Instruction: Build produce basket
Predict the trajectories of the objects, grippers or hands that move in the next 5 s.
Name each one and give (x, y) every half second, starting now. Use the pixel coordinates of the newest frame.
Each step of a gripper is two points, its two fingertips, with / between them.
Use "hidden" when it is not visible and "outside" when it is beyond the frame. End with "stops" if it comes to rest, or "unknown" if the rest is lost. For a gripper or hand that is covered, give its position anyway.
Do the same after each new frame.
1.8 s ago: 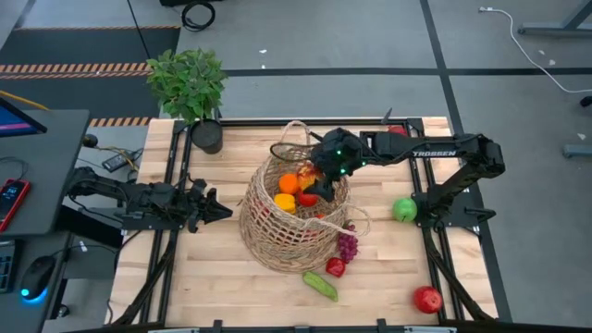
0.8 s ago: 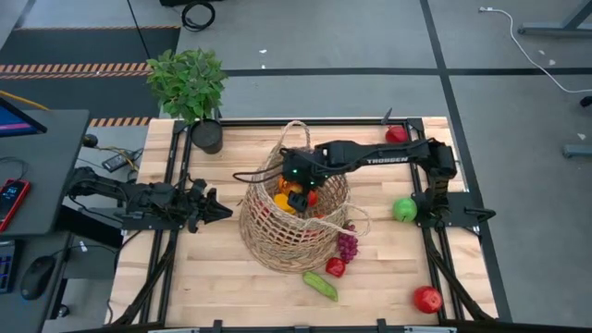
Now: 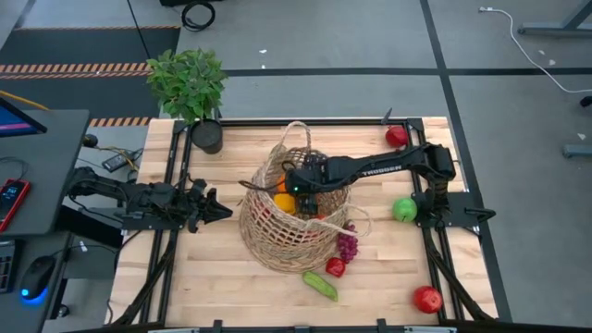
right gripper: (303, 186)/(304, 209) (305, 190)/(308, 214) (308, 183)/(310, 212) (316, 168)/(312, 196) (346, 151)/(342, 180) (352, 179)/(353, 211) (326, 239)/(329, 271) (316, 259)/(317, 289) (318, 270)/(322, 299) (322, 272)/(321, 300) (325, 274)/(320, 302)

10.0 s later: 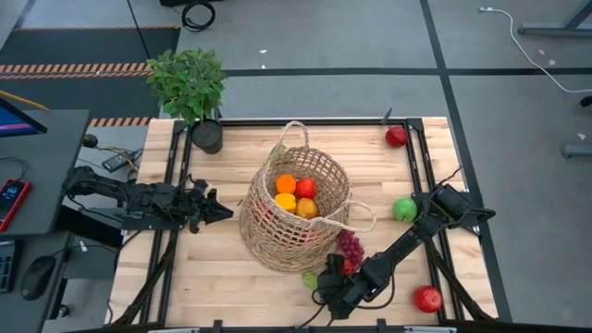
green cucumber: (321, 286) (321, 289) (304, 302) (273, 309) (275, 267) (294, 205) (298, 190) (303, 175) (306, 165) stops
right gripper: (327, 277)/(323, 296) (326, 282)/(323, 297) (313, 296)/(310, 312) (278, 299)/(279, 321) (283, 257)/(282, 280) (304, 200)/(300, 219) (308, 185)/(303, 202) (311, 170)/(306, 186) (314, 157)/(310, 173) (314, 154)/(312, 169) (314, 159)/(313, 175)

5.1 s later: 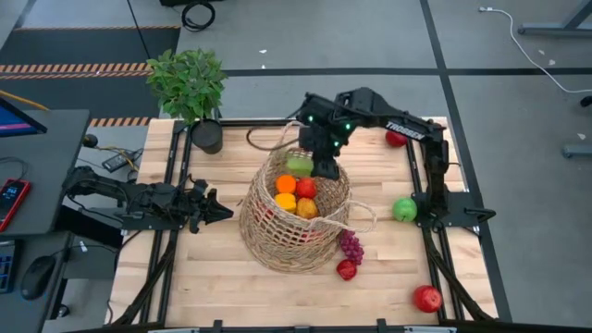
green cucumber: (308, 167) (297, 176) (295, 185) (296, 189) (297, 191) stops
right gripper: (314, 161)/(313, 177) (303, 170)/(299, 186) (301, 179)/(296, 194) (310, 172)/(307, 193) (335, 152)/(329, 176) (369, 161)/(363, 186) (395, 175)/(389, 201) (405, 187)/(398, 212) (407, 184)/(398, 210) (404, 188)/(401, 214) (405, 192)/(401, 218)

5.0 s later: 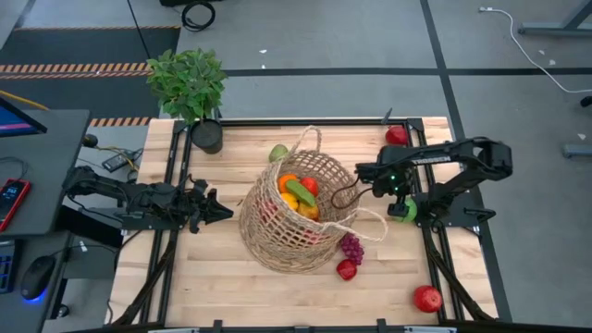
green apple: (404, 209) (404, 209) (405, 208) (401, 197) (373, 168) (344, 139) (320, 107) (314, 80) (322, 92) (324, 116) (321, 135)
right gripper: (405, 192)/(401, 218) (405, 195)/(401, 220) (406, 197)/(401, 219) (402, 185)/(397, 207) (376, 156)/(370, 177) (349, 128)/(344, 146) (330, 98)/(322, 111) (327, 73)/(319, 83) (328, 76)/(331, 99) (326, 96)/(335, 127) (321, 116)/(332, 146)

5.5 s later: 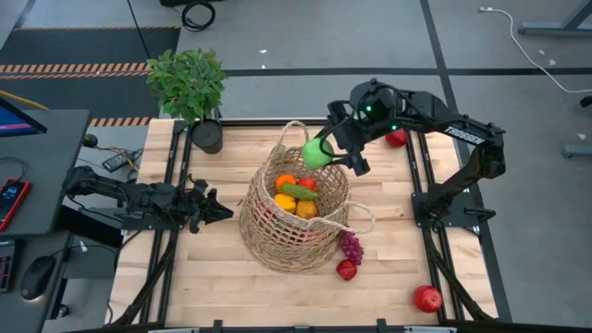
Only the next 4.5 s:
green apple: (318, 154) (314, 170) (302, 175) (293, 186) (291, 195) (295, 203) (293, 213) (290, 217) stops
right gripper: (316, 137)/(329, 165) (315, 154)/(324, 181) (303, 160)/(312, 186) (292, 174)/(303, 196) (290, 183)/(302, 205) (294, 181)/(306, 205) (317, 163)/(321, 186) (336, 128)/(332, 149) (330, 102)/(322, 122) (307, 101)/(299, 121)

